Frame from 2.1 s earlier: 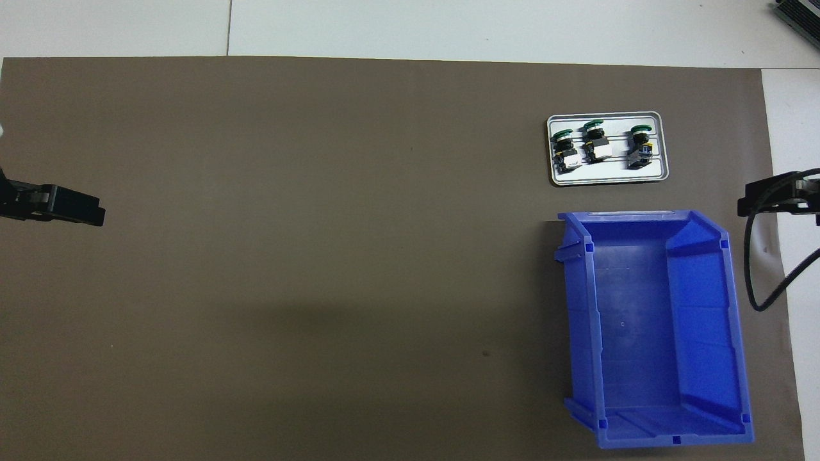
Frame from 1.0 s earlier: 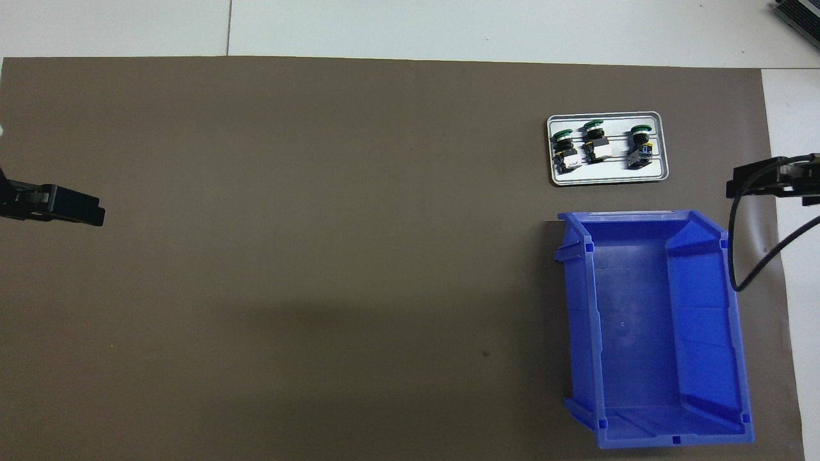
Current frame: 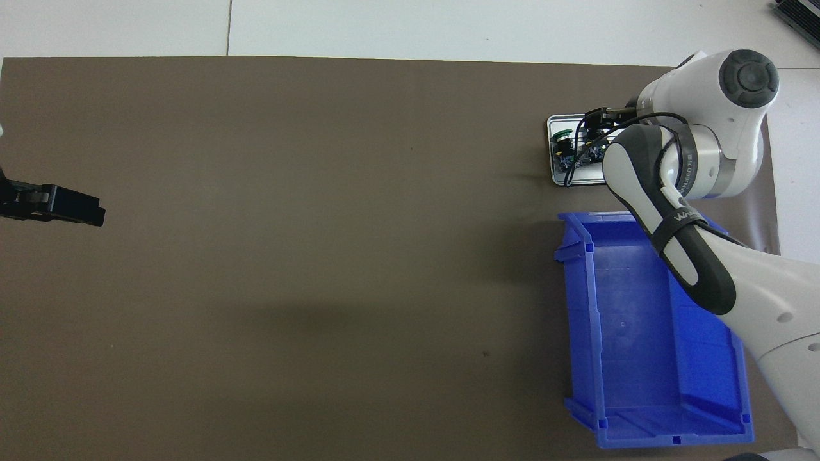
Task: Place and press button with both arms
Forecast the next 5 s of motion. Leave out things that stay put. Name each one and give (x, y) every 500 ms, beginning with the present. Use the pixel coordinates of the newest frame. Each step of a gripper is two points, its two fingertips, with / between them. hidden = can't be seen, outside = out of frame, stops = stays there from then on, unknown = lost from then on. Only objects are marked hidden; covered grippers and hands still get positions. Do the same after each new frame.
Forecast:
green-capped push button: (596, 141) (596, 141) (601, 138) (608, 132) hidden (500, 142) (430, 195) (371, 242) (368, 251) stops
robot's left gripper: (94, 216)/(20, 211) (94, 216)/(20, 211) (94, 216)/(20, 211) (94, 216)/(20, 211) (94, 216)/(20, 211) (94, 216)/(20, 211) (94, 216)/(20, 211) (94, 216)/(20, 211) (95, 216)/(21, 211) (102, 213)/(28, 207) (166, 222)/(108, 190)
robot's right gripper: (636, 125)/(591, 126) (624, 135)/(584, 139) (613, 141)/(590, 144) (614, 135)/(595, 138) (626, 113)/(606, 105) (517, 142)/(506, 121) (414, 216)/(410, 194) (367, 252)/(363, 232) (366, 261)/(363, 241) (392, 240)/(376, 194) (499, 200)/(465, 157)

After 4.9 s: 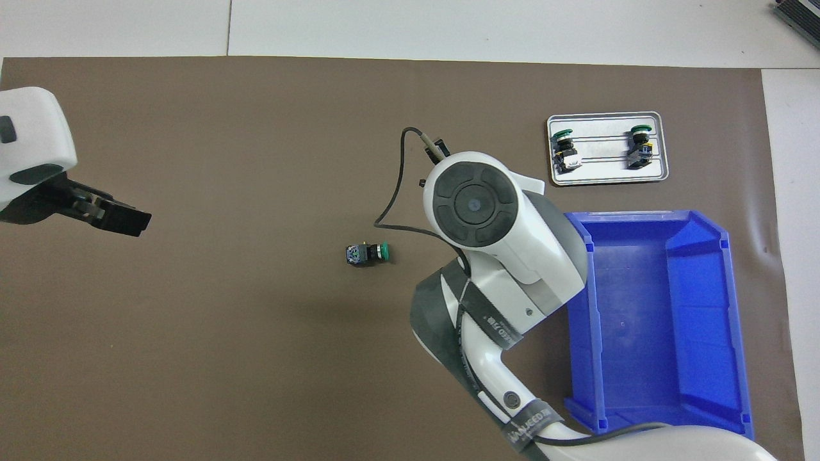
green-capped push button: (368, 254) (368, 254) (368, 254) hidden hidden hidden hidden hidden hidden (304, 218) (322, 227)
robot's left gripper: (140, 218)/(76, 193) (249, 237)/(210, 186) (330, 271)/(311, 217) (365, 267)/(350, 222) (383, 259)/(369, 217) (391, 262)/(379, 222) (394, 265)/(384, 233) (391, 252)/(385, 233) (355, 223)/(347, 203) (324, 221)/(316, 203) (330, 228)/(321, 211)
robot's right gripper: (475, 207)/(446, 161) (604, 173)/(555, 140) (734, 182)/(668, 164) outside/(748, 197) (810, 215)/(734, 205) (797, 219)/(723, 208) (770, 224)/(697, 213) (791, 216)/(716, 206) (786, 216)/(711, 206) stops

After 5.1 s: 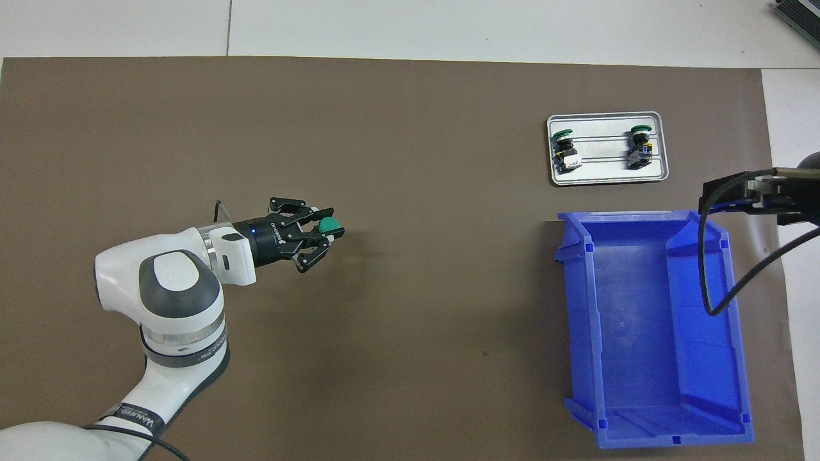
green-capped push button: (327, 229) (353, 246) (353, 254) stops
robot's left gripper: (339, 228)/(329, 211) (366, 245)/(357, 228) (370, 261)/(366, 252) (367, 262)/(356, 239) (372, 263)/(359, 239) (344, 261)/(333, 238) (323, 255)/(311, 235) (308, 243)/(303, 238) (325, 252)/(325, 252) (342, 251)/(341, 250) (352, 247)/(351, 247)

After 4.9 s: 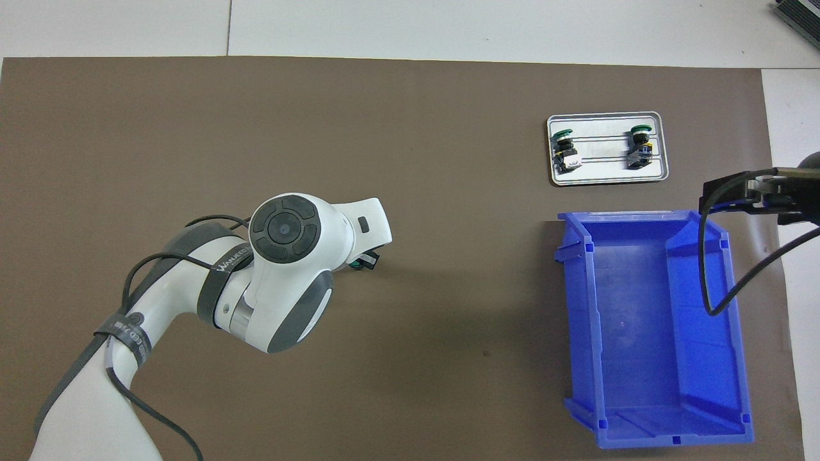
robot's left gripper: (351, 246)/(351, 246) (352, 248)/(352, 248) (327, 251)/(308, 243) (248, 234)/(194, 226) (161, 214)/(101, 214) (98, 196)/(25, 198) (90, 199)/(16, 201) stops
robot's right gripper: (780, 215)/(706, 206) (780, 215)/(706, 206) (780, 215)/(706, 206) (780, 215)/(706, 206) (725, 209)/(654, 206) (513, 230)/(449, 226) (389, 241)/(335, 241) (377, 255)/(331, 258) (377, 258)/(338, 261) (365, 256)/(348, 257) (439, 199)/(419, 196)

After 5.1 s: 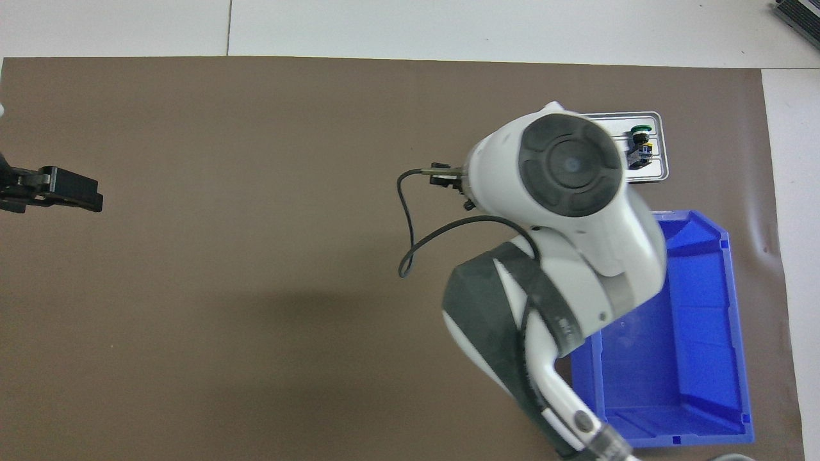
green-capped push button: hidden (680, 190) (654, 249) (640, 262) (629, 270) stops
robot's right gripper: (484, 184)/(463, 181) (678, 198)/(657, 197) (655, 256)/(637, 256) (631, 272)/(614, 272) (664, 247)/(618, 247) (748, 209)/(686, 210) (781, 210)/(704, 204) (786, 217)/(713, 211) (792, 225)/(718, 221) (806, 227)/(731, 225) (804, 228)/(729, 227)

